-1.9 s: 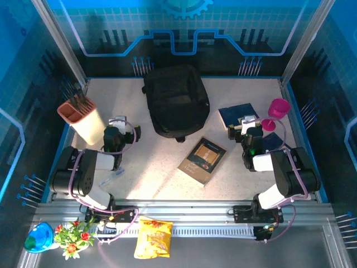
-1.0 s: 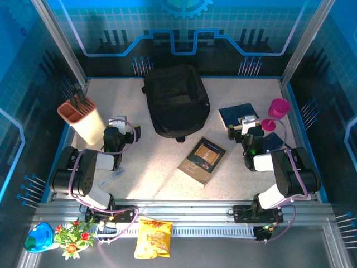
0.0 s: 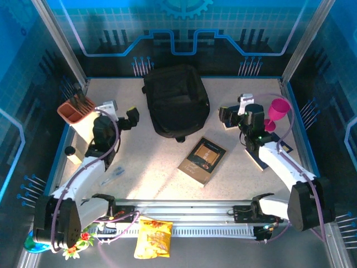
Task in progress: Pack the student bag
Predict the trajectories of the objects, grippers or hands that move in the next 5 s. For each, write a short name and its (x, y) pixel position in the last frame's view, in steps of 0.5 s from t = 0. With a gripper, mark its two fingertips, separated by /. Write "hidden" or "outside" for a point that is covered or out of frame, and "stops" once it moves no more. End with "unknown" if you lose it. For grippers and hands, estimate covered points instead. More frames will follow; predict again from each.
black backpack: (176, 102) (176, 102) (167, 104) (165, 107) (163, 110) (164, 113) stops
robot's left gripper: (114, 111)/(133, 108) (140, 121)/(155, 116) (143, 128)/(158, 123) (138, 128)/(155, 123) (144, 138)/(159, 131) (142, 145)/(157, 137) (154, 133)/(166, 128) (168, 132)/(174, 127) (175, 129)/(178, 126) (177, 125)/(178, 123) (177, 123)/(178, 123)
robot's right gripper: (224, 108)/(244, 108) (205, 115)/(218, 118) (180, 128)/(189, 128) (177, 126)/(188, 127) (182, 104)/(191, 106) (189, 115)/(191, 116) (185, 116)/(186, 117) (182, 112)/(183, 113) stops

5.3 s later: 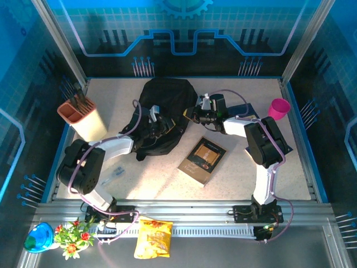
robot's left gripper: (174, 125)/(175, 124) (173, 127)/(173, 127) (167, 134)/(168, 134) (161, 141)/(161, 141) (152, 148)/(152, 148) (147, 154)/(155, 151) (151, 155)/(160, 153) (158, 151)/(164, 150) (159, 149)/(164, 148) (160, 147)/(161, 147) (156, 150)/(157, 150)

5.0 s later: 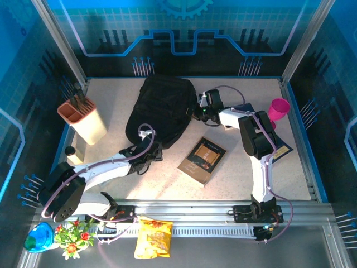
black backpack: (162, 113) (165, 113) (166, 112) (167, 111) (168, 108) (169, 106) (170, 106) stops
robot's left gripper: (156, 150)/(157, 150) (169, 147)/(169, 147) (172, 149)/(173, 149) (155, 149)/(155, 149) (166, 144)/(166, 144) (186, 143)/(186, 143) (183, 146)/(183, 146) (174, 143)/(174, 144) (168, 141)/(168, 141) (162, 137)/(162, 137) (163, 136)/(163, 136)
robot's right gripper: (187, 113)/(188, 114) (193, 122)/(201, 129) (184, 131)/(189, 135) (191, 123)/(193, 124) (197, 115)/(205, 120) (200, 124)/(210, 131) (199, 124)/(202, 126) (200, 125)/(202, 126) (202, 123)/(204, 124) (206, 119)/(208, 120) (202, 118)/(211, 125)

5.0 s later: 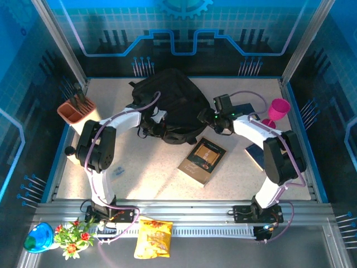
black backpack: (172, 105) (171, 107) (172, 107) (170, 106) (170, 106) (170, 106) (170, 105) (168, 105) (160, 105) stops
robot's left gripper: (163, 136)/(163, 136) (170, 141)/(170, 141) (167, 140)/(167, 140) (159, 134)/(159, 134) (160, 134)/(160, 134) (159, 136)/(159, 136) (151, 128)/(155, 128) (141, 123)/(151, 121) (146, 124)/(157, 121) (168, 134)/(182, 133) (179, 145)/(192, 146)
robot's right gripper: (201, 118)/(211, 125) (186, 127)/(198, 138) (193, 132)/(196, 135) (198, 128)/(199, 129) (195, 124)/(204, 132) (196, 129)/(198, 130) (201, 124)/(201, 125) (189, 128)/(189, 129) (180, 129)/(191, 134) (208, 159)/(219, 163) (210, 144)/(218, 148)

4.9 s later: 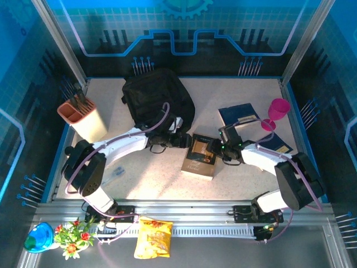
brown and black book: (201, 156) (204, 151) (204, 151) (204, 151) (209, 150) (212, 148) (208, 143) (191, 121) (179, 101) (181, 97) (185, 98)
robot's left gripper: (176, 143)/(190, 143) (185, 150)/(197, 149) (186, 153)/(195, 151) (188, 153)/(198, 152) (195, 152)/(203, 151) (204, 150)/(208, 149) (204, 150)/(206, 149) (183, 123)/(185, 122) (176, 105)/(177, 104) (179, 101)/(180, 99) (179, 101)/(180, 99)
robot's right gripper: (210, 148)/(218, 153) (213, 141)/(221, 144) (215, 149)/(220, 150) (215, 148)/(219, 150) (221, 150)/(224, 152) (221, 150)/(223, 152) (219, 148)/(226, 153) (206, 126)/(216, 136) (196, 112)/(198, 126) (193, 99)/(192, 111) (194, 103)/(193, 107)

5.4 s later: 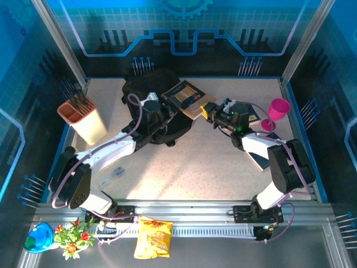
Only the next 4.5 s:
black backpack: (159, 106) (159, 106) (159, 106) (159, 106) (160, 106) (163, 106) (168, 109) (170, 111) (169, 111) (163, 105)
brown and black book: (189, 99) (202, 101) (216, 103) (228, 104) (227, 105) (220, 107) (198, 118) (182, 111) (171, 106) hidden
robot's left gripper: (172, 110)/(179, 101) (173, 118)/(186, 117) (180, 122)/(189, 123) (184, 122)/(189, 123) (186, 120)/(186, 120) (183, 97)/(183, 97) (186, 90)/(186, 90) (189, 91)/(189, 91) (189, 90)/(189, 90) (185, 88)/(185, 88)
robot's right gripper: (201, 106)/(201, 108) (224, 108)/(225, 109) (234, 114)/(235, 115) (236, 111)/(236, 112) (235, 111)/(236, 112) (228, 111)/(229, 113) (208, 122)/(209, 123) (193, 114)/(193, 116) (183, 111)/(184, 113) (173, 104)/(174, 107)

